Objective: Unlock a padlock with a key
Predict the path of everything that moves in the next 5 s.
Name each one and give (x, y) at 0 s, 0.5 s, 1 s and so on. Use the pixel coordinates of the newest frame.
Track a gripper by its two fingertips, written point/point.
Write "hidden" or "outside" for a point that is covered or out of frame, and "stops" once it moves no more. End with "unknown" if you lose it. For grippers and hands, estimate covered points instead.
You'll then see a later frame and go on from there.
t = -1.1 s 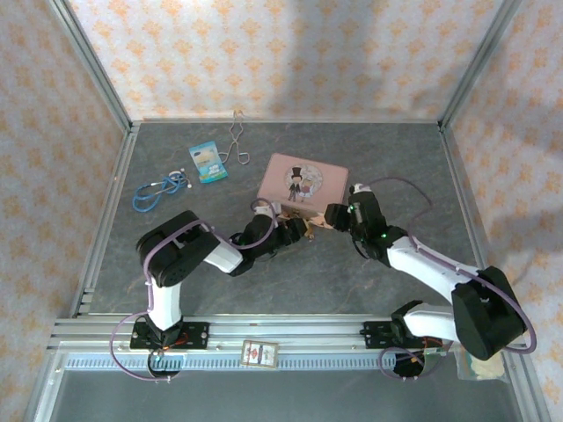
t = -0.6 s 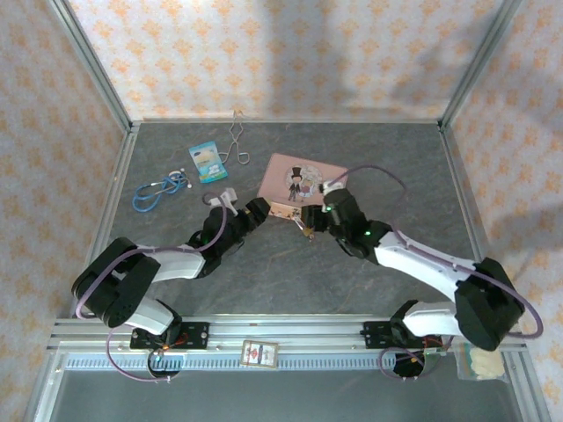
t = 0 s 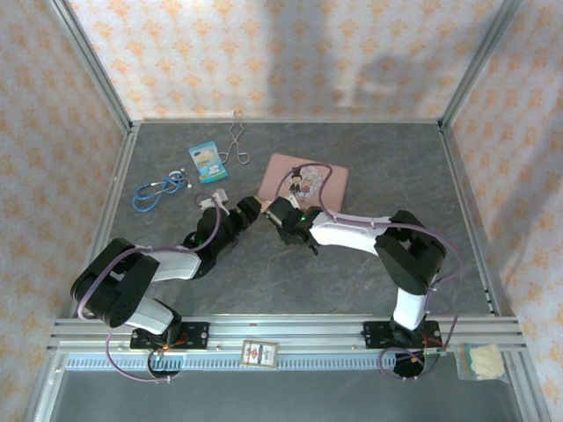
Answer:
pink illustrated case: (303, 189) (303, 189) (304, 188) (304, 188) (304, 188) (305, 185) (309, 178) (308, 177) (305, 174) stops
robot's left gripper: (252, 207)/(262, 198) (251, 209)/(260, 199) (252, 210)/(261, 200) (252, 210)/(261, 201) (252, 210)/(261, 201) (252, 210)/(261, 200) (253, 210)/(261, 200) (257, 209)/(265, 201) (272, 212)/(277, 208) (287, 197)/(291, 193) (293, 195)/(295, 193)
robot's right gripper: (286, 232)/(298, 224) (293, 231)/(303, 223) (292, 229)/(303, 221) (296, 232)/(307, 224) (303, 233)/(314, 225) (304, 226)/(310, 222) (305, 220)/(307, 219) (308, 220)/(308, 218) (297, 207)/(298, 206) stops

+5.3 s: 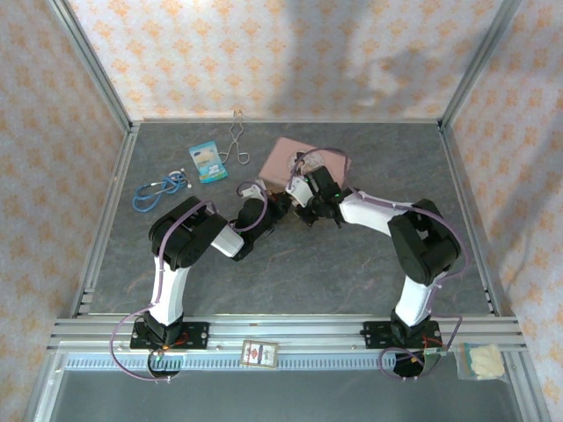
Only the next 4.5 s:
brass padlock with key: (297, 209) (297, 209) (294, 208) (288, 206) (278, 206) (276, 225) (277, 242) (280, 249) stops
robot's left gripper: (295, 193)/(295, 193) (295, 194)/(295, 194) (292, 194)/(292, 194) (283, 193)/(283, 193) (270, 195)/(270, 195) (274, 198)/(274, 198) (285, 229)/(285, 229) (281, 225)/(295, 223) (191, 180)/(220, 169) (156, 204)/(187, 194)
robot's right gripper: (295, 210)/(296, 207) (303, 182)/(316, 175) (321, 181)/(336, 181) (327, 182)/(341, 184) (336, 179)/(350, 181) (344, 161)/(375, 167) (372, 178)/(402, 188) (381, 182)/(411, 192) (390, 189)/(420, 199) (385, 192)/(416, 199)

